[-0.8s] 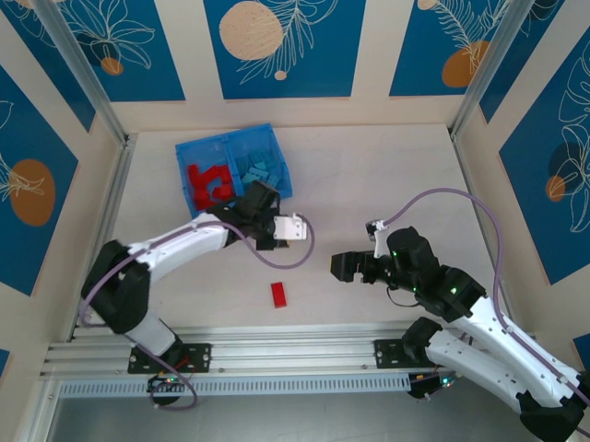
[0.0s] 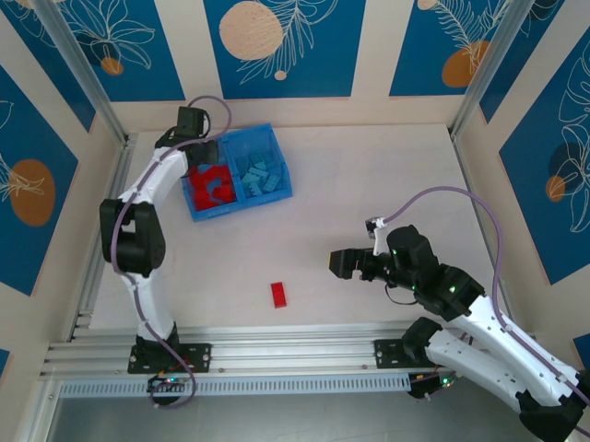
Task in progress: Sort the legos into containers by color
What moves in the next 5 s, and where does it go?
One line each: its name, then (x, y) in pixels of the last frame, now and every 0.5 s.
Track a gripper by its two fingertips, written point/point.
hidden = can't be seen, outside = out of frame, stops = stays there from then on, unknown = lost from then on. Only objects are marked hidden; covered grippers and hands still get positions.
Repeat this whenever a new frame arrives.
red lego brick: (278, 295) (278, 295) hidden hidden hidden hidden hidden hidden (217, 157) hidden (210, 170)
robot's left gripper: (201, 153)/(211, 153) (189, 160)/(211, 156) (237, 233)/(260, 233) (259, 295)/(288, 295) (269, 294)/(285, 294) (263, 294)/(274, 295) (231, 227)/(241, 226) (203, 155)/(212, 152) (204, 146)/(217, 140) (192, 174)/(208, 168) (167, 246)/(201, 242)
robot's right gripper: (331, 256)/(358, 253) (330, 255)/(357, 253) (325, 252)/(352, 250) (321, 252)/(349, 250) (324, 253)/(351, 251) (325, 255)/(353, 253) (316, 259)/(340, 256) (316, 259)/(339, 254) (317, 260)/(340, 256) (335, 247)/(365, 247) (394, 233)/(428, 241)

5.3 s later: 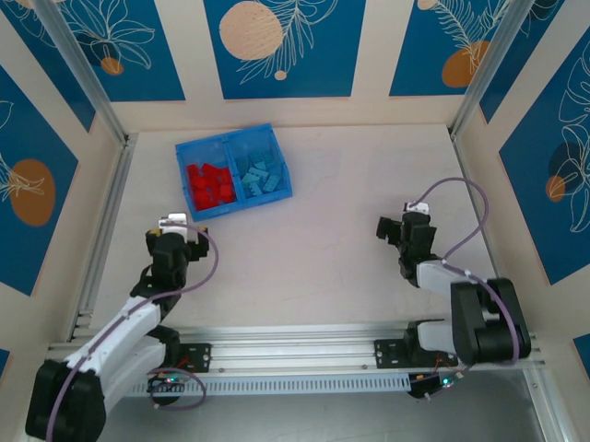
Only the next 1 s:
robot's left gripper: (162, 230)/(197, 229) (171, 221)/(202, 220) (178, 213)/(209, 216)
robot's right gripper: (389, 220)/(421, 226) (378, 207)/(408, 209) (377, 207)/(408, 209)

